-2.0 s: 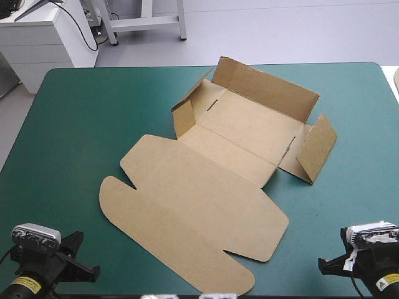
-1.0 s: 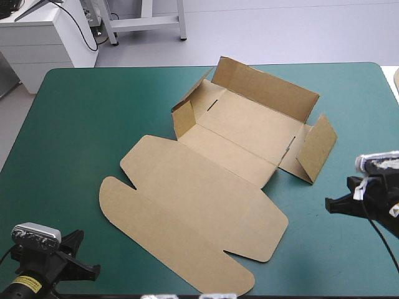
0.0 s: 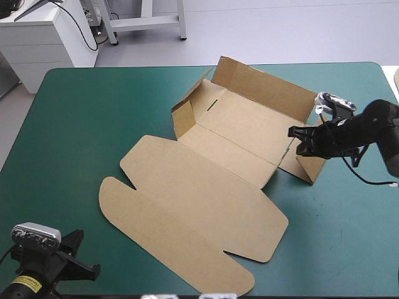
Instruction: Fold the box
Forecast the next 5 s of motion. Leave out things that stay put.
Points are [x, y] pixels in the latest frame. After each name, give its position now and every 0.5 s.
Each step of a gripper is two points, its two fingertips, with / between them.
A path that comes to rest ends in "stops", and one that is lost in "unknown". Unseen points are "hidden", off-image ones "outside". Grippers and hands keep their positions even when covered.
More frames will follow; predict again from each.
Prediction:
brown cardboard box: [219, 173] [219, 173] [219, 173] [219, 175] [220, 183] [218, 189] [203, 203] [198, 216] stops
left gripper: [36, 226]/[82, 230] [36, 226]/[82, 230] [36, 226]/[82, 230] [36, 226]/[82, 230] [36, 226]/[82, 230] [36, 226]/[82, 230] [36, 226]/[82, 230] [36, 226]/[82, 230] [36, 226]/[82, 230] [37, 224]/[83, 230] [41, 197]/[86, 203]
right gripper: [297, 151]/[322, 156] [273, 155]/[285, 159] [275, 164]/[286, 168] [278, 163]/[282, 165] [270, 149]/[274, 151] [243, 133]/[246, 134] [215, 136]/[216, 134] [198, 145]/[198, 131] [260, 120]/[270, 100] [319, 143]/[351, 127] [334, 179]/[374, 175]

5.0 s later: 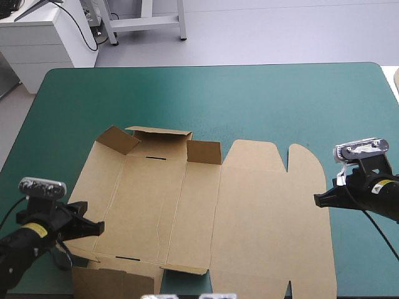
brown cardboard box: [199, 217] [199, 217] [199, 217] [199, 217] [199, 217] [199, 217] [199, 216] [216, 195] [233, 196] [246, 200] [252, 200]
left gripper: [41, 197]/[86, 202] [33, 164]/[72, 171] [33, 176]/[61, 187] [39, 193]/[57, 202] [62, 204]/[75, 209] [85, 215]/[93, 215] [87, 212]/[92, 212] [125, 133]/[128, 136] [178, 112]/[178, 116] [212, 118]/[213, 121] [223, 119]/[223, 124]
right gripper: [334, 180]/[375, 176] [332, 178]/[373, 174] [332, 176]/[373, 173] [332, 174]/[373, 171] [331, 175]/[373, 172] [330, 176]/[372, 173] [330, 176]/[372, 173] [330, 176]/[372, 173] [330, 176]/[372, 172] [329, 169]/[371, 169] [329, 152]/[369, 154]

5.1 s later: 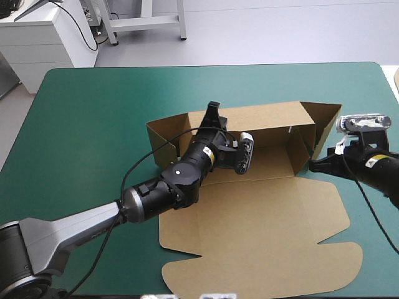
left gripper: [224, 119]/[224, 124] [225, 123]/[225, 128] [224, 125]/[225, 130] [223, 125]/[223, 130] [221, 125]/[221, 130] [220, 124]/[221, 129] [220, 124]/[221, 129] [220, 124]/[221, 129] [240, 136]/[237, 152] [269, 154]/[262, 188] [216, 111]/[230, 146]
right gripper: [329, 149]/[368, 151] [328, 113]/[364, 114] [322, 97]/[351, 98] [307, 111]/[325, 112] [292, 125]/[300, 126] [293, 137]/[297, 137] [303, 147]/[307, 144] [294, 138]/[300, 134] [294, 136]/[299, 132] [295, 135]/[300, 132] [297, 139]/[302, 137]

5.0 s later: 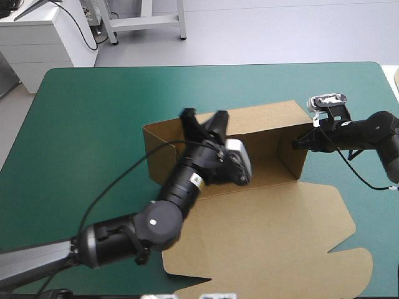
brown cardboard box: [254, 203] [251, 203] [229, 199] [225, 184] [221, 176] [223, 177] [233, 182] [241, 176] [244, 164] [240, 161] [235, 164]
left gripper: [223, 112]/[236, 148] [81, 84]/[126, 101] [37, 106]/[83, 113] [35, 115]/[80, 122] [36, 118]/[81, 126] [38, 119]/[83, 127] [39, 121]/[83, 126] [51, 122]/[87, 121] [119, 116]/[129, 118] [148, 110]/[149, 114] [152, 109]/[153, 114]
right gripper: [297, 139]/[302, 136] [300, 143]/[305, 141] [274, 137]/[279, 135] [266, 120]/[275, 119] [269, 113]/[283, 112] [265, 122]/[276, 122] [267, 123]/[273, 122] [278, 113]/[284, 111] [290, 98]/[296, 96] [284, 92]/[290, 90] [273, 93]/[278, 91]

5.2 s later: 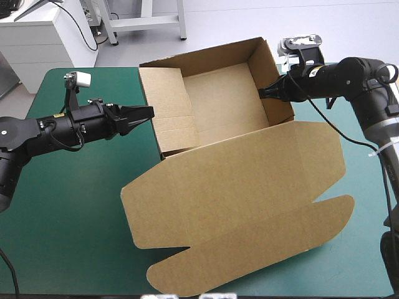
brown cardboard box: [234, 166] [218, 166] [210, 170] [203, 175] [198, 183] [205, 202] [209, 205] [209, 205] [209, 205] [209, 204] [229, 201]
left gripper: [153, 110]/[153, 115] [145, 121]/[148, 123] [136, 123]/[140, 125] [128, 125]/[133, 126] [126, 128]/[132, 128] [146, 144]/[152, 145] [145, 148]/[164, 152] [131, 120]/[157, 124] [85, 120]/[118, 122] [50, 185]/[91, 191] [53, 237]/[90, 244]
right gripper: [270, 94]/[276, 92] [256, 97]/[261, 95] [251, 106]/[257, 104] [246, 114]/[252, 113] [246, 125]/[252, 124] [253, 145]/[259, 145] [250, 146]/[265, 144] [248, 136]/[267, 134] [247, 134]/[267, 132] [247, 142]/[262, 139] [260, 138]/[267, 136]

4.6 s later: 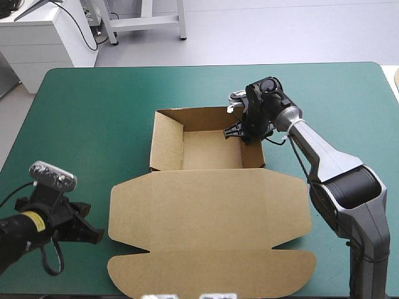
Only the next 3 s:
brown cardboard box: [209, 204] [234, 201] [295, 188] [341, 178] stops
left gripper: [47, 199]/[89, 206] [54, 241]/[90, 248] [55, 241]/[92, 249] [56, 242]/[93, 249] [56, 242]/[93, 249] [54, 237]/[93, 244] [52, 232]/[94, 239]
right gripper: [247, 143]/[261, 141] [262, 137]/[267, 136] outside outside outside [364, 166]/[398, 170] [352, 220]/[394, 221]

